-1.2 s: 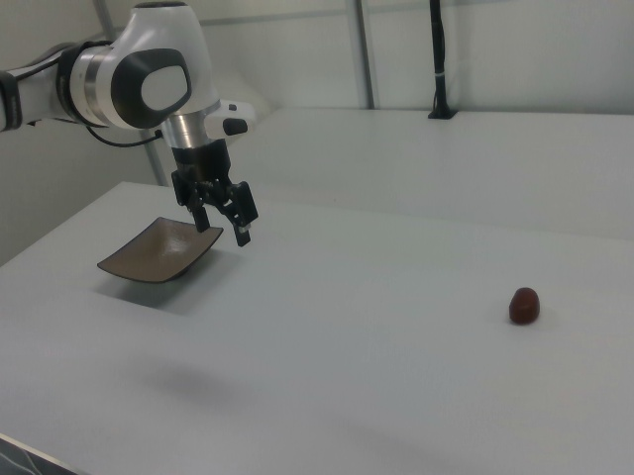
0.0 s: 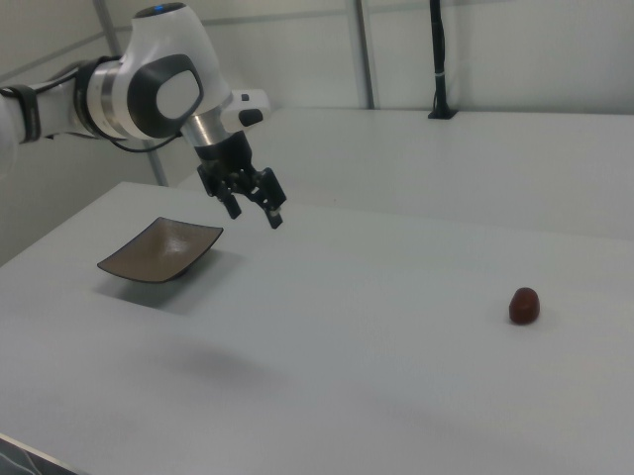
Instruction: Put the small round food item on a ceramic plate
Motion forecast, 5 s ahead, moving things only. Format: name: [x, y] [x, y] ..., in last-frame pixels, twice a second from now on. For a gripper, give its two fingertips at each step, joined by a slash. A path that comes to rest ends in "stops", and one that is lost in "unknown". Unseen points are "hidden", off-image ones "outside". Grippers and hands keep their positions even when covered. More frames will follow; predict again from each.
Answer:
small reddish-brown food item: [524, 306] [524, 306] [524, 306] [524, 306] [524, 306] [512, 299] [494, 287] [476, 276] [410, 262] [316, 247] [223, 231]
gripper: [277, 225]/[240, 217] [351, 220]/[311, 218] [453, 265]/[411, 259] [509, 271]/[465, 264] [542, 290]/[498, 282] [550, 304]/[509, 299] [540, 304]/[526, 303] [522, 272]/[517, 272] [388, 269]/[383, 267] [288, 249]/[285, 247] [213, 229]/[210, 226]

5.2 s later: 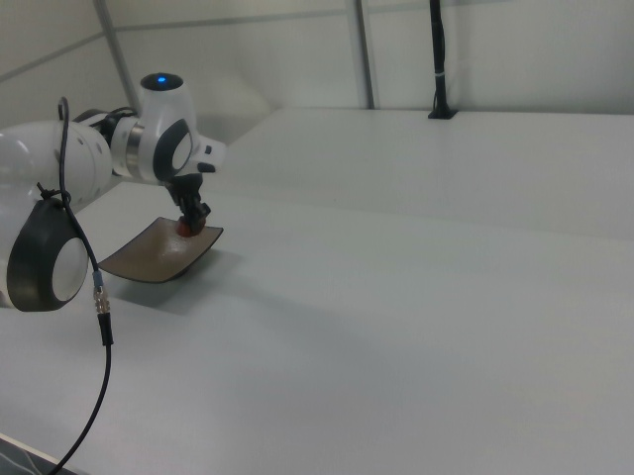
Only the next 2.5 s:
small reddish-brown food item: [189, 226] [178, 238] [168, 251] [163, 256] stops
gripper: [197, 228]/[193, 225] [185, 237]/[168, 222] [189, 233]/[164, 212] [185, 234]/[157, 222] [210, 243]/[176, 239] [211, 241]/[177, 228]

